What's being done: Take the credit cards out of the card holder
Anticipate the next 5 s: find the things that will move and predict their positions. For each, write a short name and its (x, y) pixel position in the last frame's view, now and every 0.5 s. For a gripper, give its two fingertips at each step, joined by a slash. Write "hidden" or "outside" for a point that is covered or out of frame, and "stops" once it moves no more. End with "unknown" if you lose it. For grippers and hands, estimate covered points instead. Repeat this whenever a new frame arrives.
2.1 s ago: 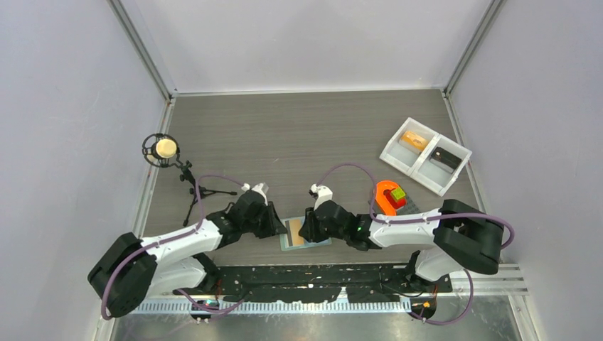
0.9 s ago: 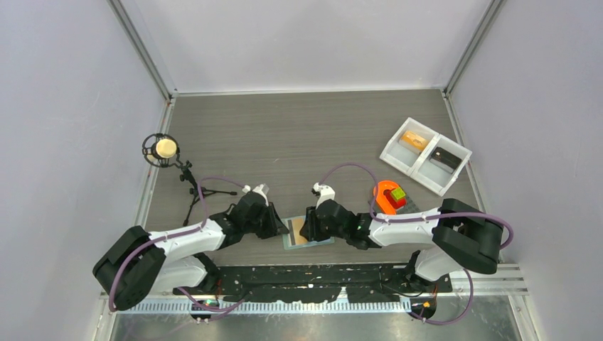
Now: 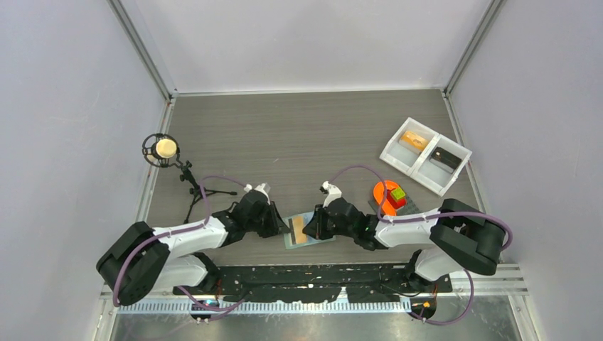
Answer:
orange credit card: (298, 231) (303, 229) (311, 222) (310, 217) (308, 212) (308, 208) (310, 208) (304, 209) (301, 229) (301, 241) (303, 242)
robot's left gripper: (286, 231)/(288, 230) (286, 230)/(288, 229) (284, 229)/(286, 229) (273, 216)/(284, 215) (296, 215)/(304, 226) (306, 215)/(314, 229) (303, 214)/(304, 215) (295, 216)/(295, 216) (291, 234)/(292, 235) (296, 248)/(296, 248) (288, 233)/(296, 244)
robot's right gripper: (304, 231)/(304, 231) (311, 228)/(311, 228) (317, 222)/(317, 222) (320, 217)/(321, 217) (316, 214)/(317, 214) (314, 211)/(314, 211) (313, 208)/(314, 208) (322, 209)/(327, 207) (317, 223)/(319, 215) (305, 245)/(306, 236) (298, 237)/(298, 237)

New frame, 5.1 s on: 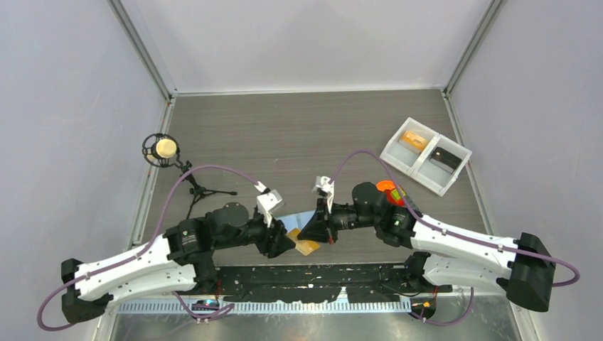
orange credit card: (303, 242) (303, 221) (307, 213) (309, 212) (308, 230) (311, 239) (310, 237) (326, 194) (387, 153) (411, 140) (414, 139)
robot's left gripper: (287, 231)/(295, 243) (280, 211)/(293, 226) (297, 212)/(307, 221) (304, 221)/(304, 221) (299, 239)/(299, 239) (302, 248)/(302, 248) (299, 243)/(302, 249) (268, 215)/(290, 233) (246, 196)/(273, 209) (243, 195)/(270, 207) (240, 195)/(267, 207)
robot's right gripper: (298, 235)/(298, 235) (302, 212)/(302, 212) (312, 201)/(312, 201) (316, 210)/(318, 206) (325, 216)/(327, 206) (319, 234)/(319, 225) (317, 230)/(317, 230) (333, 188)/(333, 187) (392, 145)/(392, 146) (425, 137)/(425, 137) (426, 132)/(426, 132)

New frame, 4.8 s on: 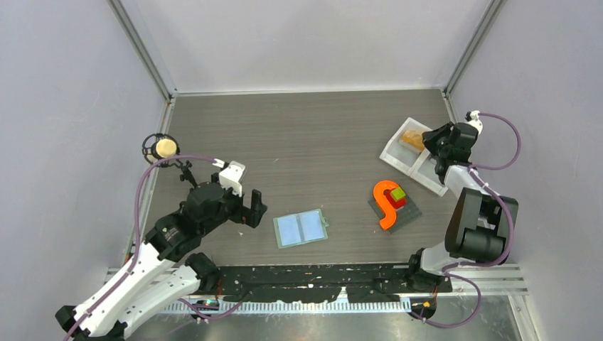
robot's right gripper: (425, 135)/(425, 135) (427, 133)/(428, 134) (425, 133)/(426, 134) (428, 130)/(429, 131) (429, 130)/(431, 133) (413, 136)/(413, 137) (409, 147)/(409, 147) (403, 155)/(403, 155) (404, 147)/(405, 147) (408, 140)/(408, 140) (403, 131)/(405, 132)

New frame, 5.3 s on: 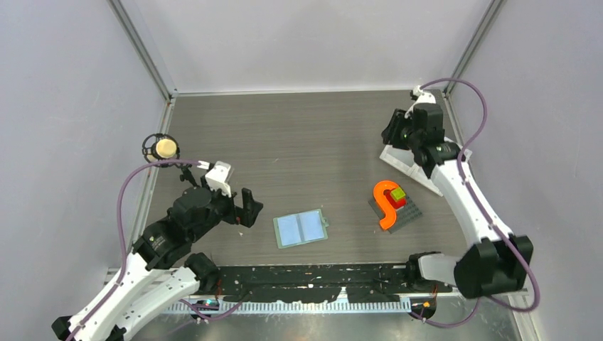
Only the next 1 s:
robot's right gripper: (384, 134)/(394, 136) (365, 170)/(388, 169) (361, 181)/(380, 177)

